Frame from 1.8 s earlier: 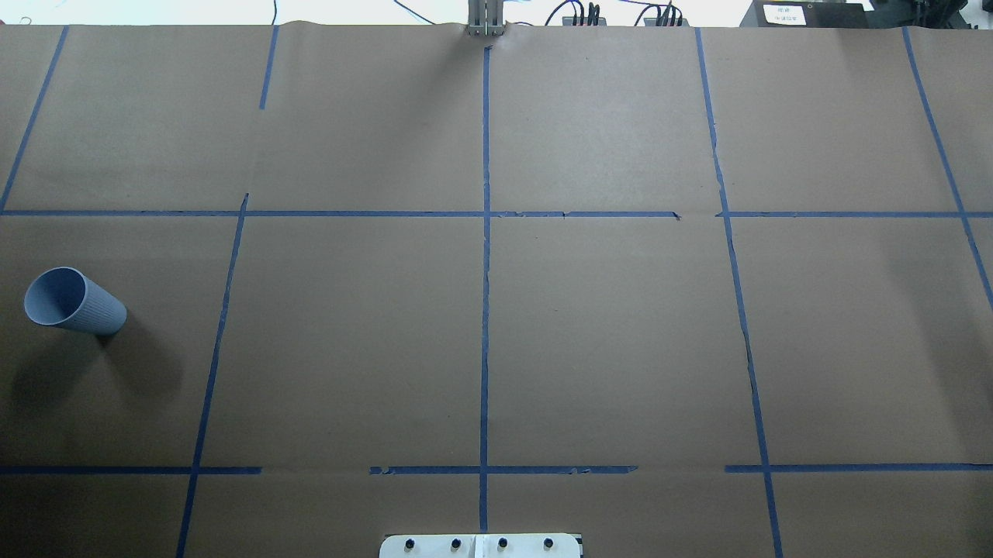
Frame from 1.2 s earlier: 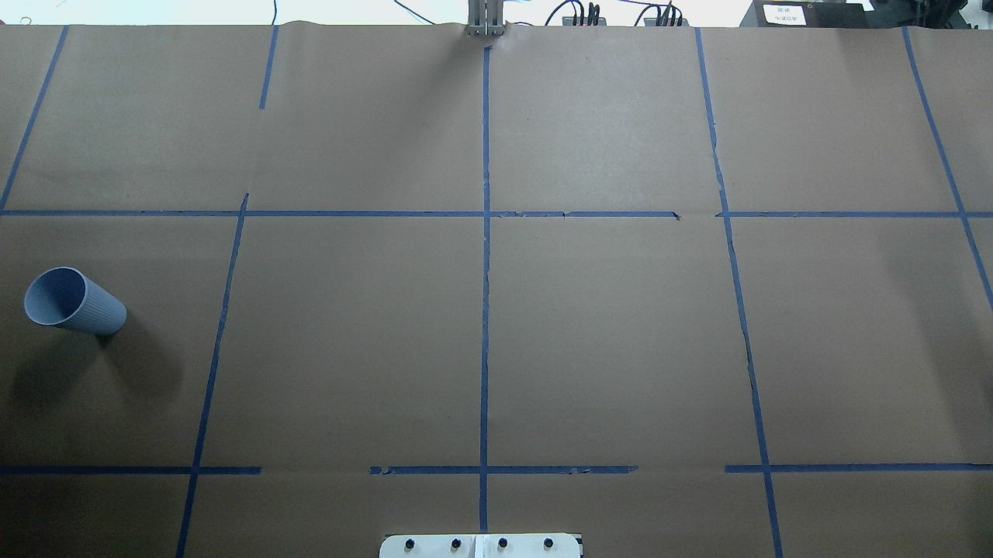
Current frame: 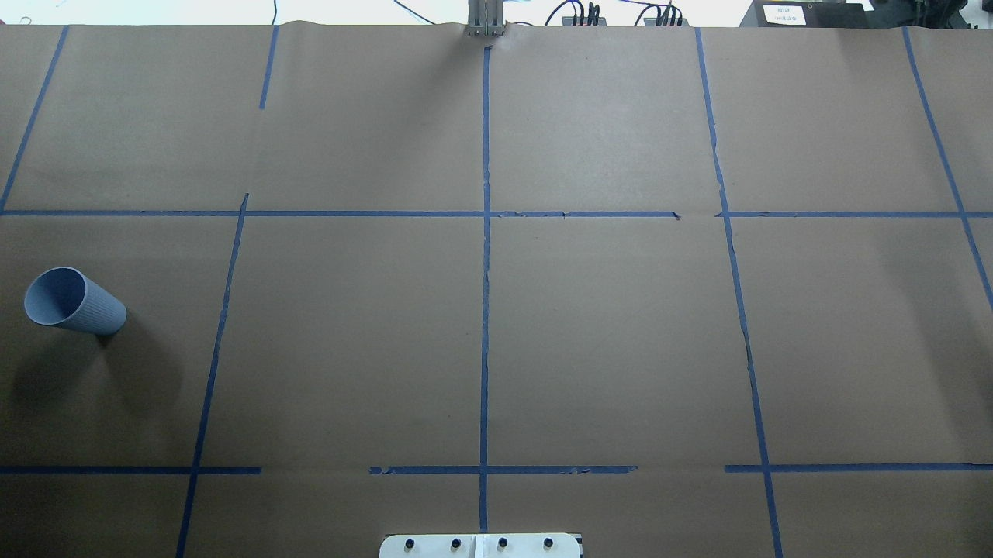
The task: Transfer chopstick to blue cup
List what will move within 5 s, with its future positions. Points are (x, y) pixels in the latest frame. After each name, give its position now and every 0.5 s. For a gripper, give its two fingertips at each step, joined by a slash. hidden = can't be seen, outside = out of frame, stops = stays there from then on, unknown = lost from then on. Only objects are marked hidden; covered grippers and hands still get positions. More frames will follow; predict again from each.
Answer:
blue cup: (74, 302) (74, 302) (74, 302) (74, 302) (81, 301) (186, 278) (308, 252) (441, 266) (478, 283) (490, 296) (490, 296)
left gripper: outside (42, 277)/(3, 279) (56, 298)/(17, 298) (62, 302)/(44, 305) (68, 301)/(52, 304) (171, 279)/(157, 283) (291, 255)/(279, 258) (424, 272)/(413, 274) (467, 287)/(443, 290) (486, 297)/(441, 302) (422, 280)/(353, 285)

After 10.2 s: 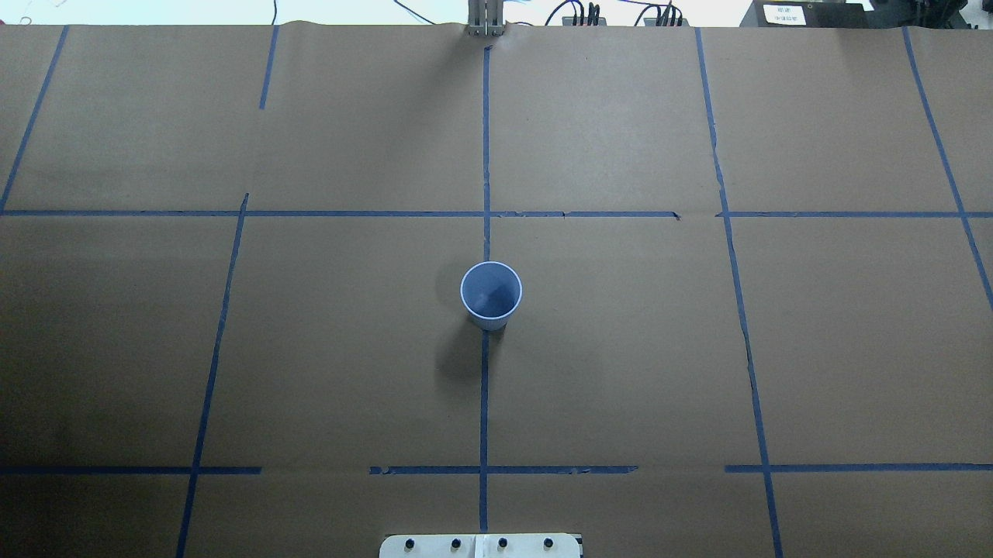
pink chopstick: hidden hidden (982, 198) (876, 202) (690, 217) (577, 234) (527, 246) (514, 261) stops
right gripper: outside outside outside outside (712, 159)/(722, 163) (594, 181)/(606, 184) (541, 199)/(553, 202) (523, 221)/(534, 224) (506, 226)/(535, 236) (490, 216)/(551, 239) (549, 196)/(622, 216)

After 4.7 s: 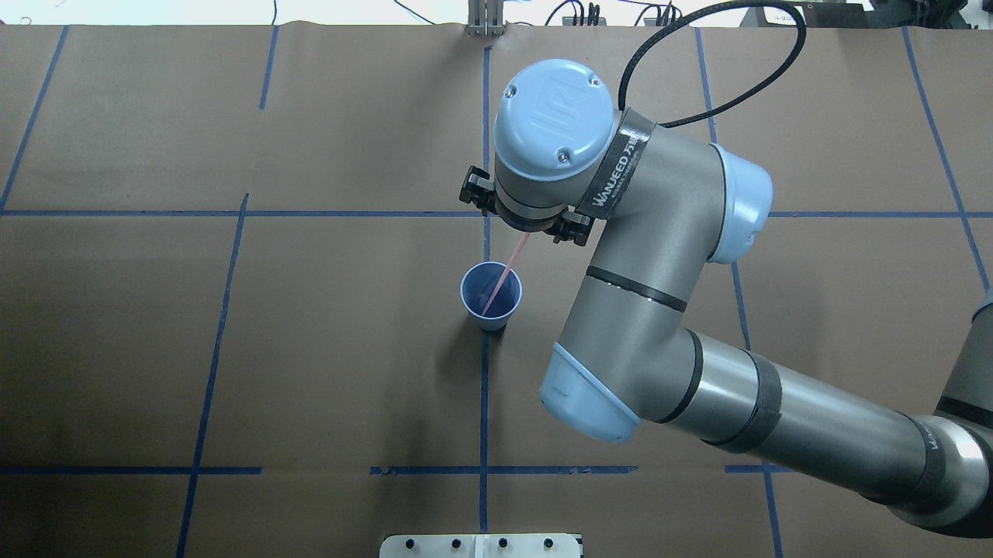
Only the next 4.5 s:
right gripper: (484, 212)/(557, 240) (592, 186)/(664, 201) (700, 159)/(770, 162) outside outside outside outside outside outside outside

